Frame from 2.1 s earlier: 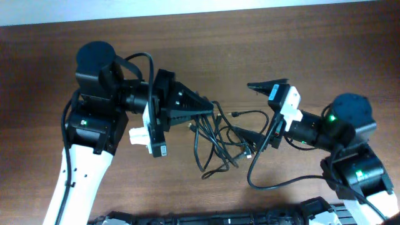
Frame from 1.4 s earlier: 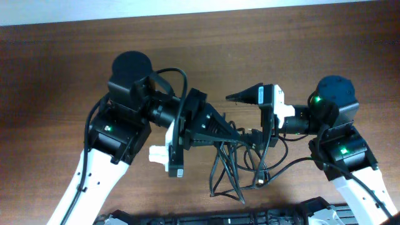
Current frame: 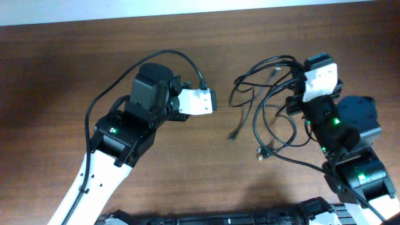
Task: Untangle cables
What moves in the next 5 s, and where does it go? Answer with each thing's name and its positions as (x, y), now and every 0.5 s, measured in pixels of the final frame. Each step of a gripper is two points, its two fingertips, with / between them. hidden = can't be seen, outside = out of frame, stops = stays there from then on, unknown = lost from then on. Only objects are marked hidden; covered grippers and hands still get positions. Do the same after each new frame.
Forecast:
black cable 1: (272, 103) (275, 106) (267, 106) (258, 106) (253, 106) (253, 106) (252, 111) (252, 112) (251, 112) (249, 109) (212, 56)
black cable 2: (272, 103) (275, 106) (268, 109) (262, 111) (258, 112) (258, 112) (258, 115) (258, 116) (258, 117) (258, 122) (220, 88)
black cable 3: (274, 111) (276, 116) (270, 119) (265, 123) (261, 125) (261, 125) (261, 127) (261, 127) (261, 129) (259, 134) (204, 108)
robot's left gripper: (188, 83)/(188, 83) (145, 63)/(170, 85) (145, 72)/(174, 96) (144, 79)/(173, 104) (134, 79)/(167, 95) (105, 83)/(142, 86) stops
robot's right gripper: (296, 62)/(296, 62) (303, 67)/(303, 67) (302, 63)/(314, 60) (271, 78)/(310, 66) (262, 90)/(295, 75) (241, 114)/(257, 92) (229, 127)/(240, 106) (231, 129)/(238, 115) (248, 120)/(249, 118) (232, 102)/(232, 102) (200, 6)/(201, 5)

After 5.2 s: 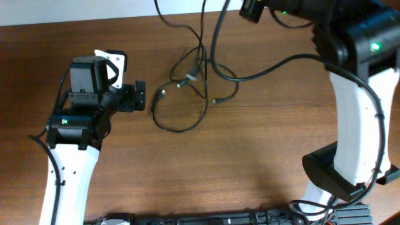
black cable 1: (197, 34) (241, 22) (288, 24) (368, 51) (393, 84) (397, 98) hidden hidden hidden (392, 140) (386, 149)

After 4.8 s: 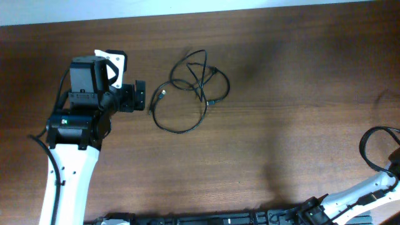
black cable 2: (201, 80) (201, 80) (201, 80) (201, 80) (201, 80) (201, 80) (206, 81) (226, 81) (237, 82) stops
black cable 3: (181, 97) (181, 97) (181, 97) (181, 97) (181, 97) (181, 97) (186, 100) (198, 104) (204, 105) stops
robot's right gripper: outside outside (392, 25)/outside (268, 41)/(293, 44) (209, 54)/(234, 54) (203, 73)/(218, 75) (221, 71)/(221, 71) (236, 69)/(236, 69) (250, 62)/(250, 62) (254, 71)/(254, 71) (254, 71)/(254, 71)

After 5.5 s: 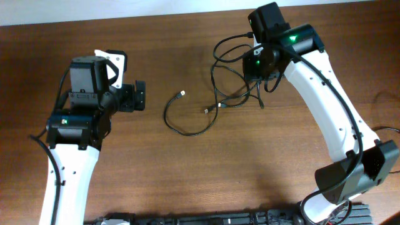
black cable 2: (239, 84) (239, 84) (239, 84) (256, 72) (279, 55) (286, 48) (299, 44) (339, 61) (364, 75) (371, 83) (372, 88)
black cable 3: (204, 105) (204, 105) (204, 105) (213, 100) (227, 93) (233, 91) (235, 90) stops
robot's right gripper: (254, 72)/(254, 72) (254, 72)/(254, 72) (254, 70)/(254, 70) (263, 55)/(263, 55) (303, 23)/(303, 23) (322, 4)/(322, 4) outside outside outside outside outside

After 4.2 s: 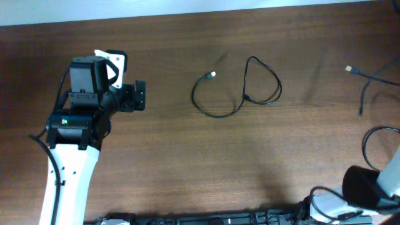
black cable 2: (373, 80) (370, 84) (374, 91) (377, 97) (379, 100) stops
black cable 3: (237, 89) (237, 89) (237, 89) (237, 89) (237, 89) (237, 89) (237, 89) (237, 89) (259, 72) (321, 42) (362, 47)
robot's right gripper: outside outside outside (356, 38)/(386, 51) (290, 37)/(319, 39) (254, 51)/(281, 50) (237, 70)/(262, 68) (234, 79)/(242, 78) (259, 57)/(259, 57) (350, 19)/(350, 19) (397, 7)/(397, 7)

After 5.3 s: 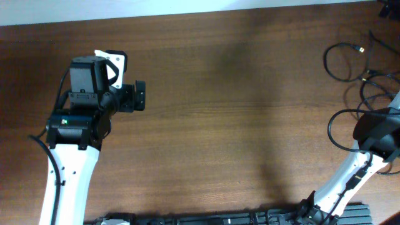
robot's right gripper: (386, 5)/outside (371, 33)/outside (383, 38)/outside (393, 41)/outside (380, 65)/outside (374, 78)/outside (349, 100)/(388, 116) (321, 120)/(353, 132) (310, 124)/(340, 134) (307, 129)/(337, 138) (301, 129)/(330, 134)

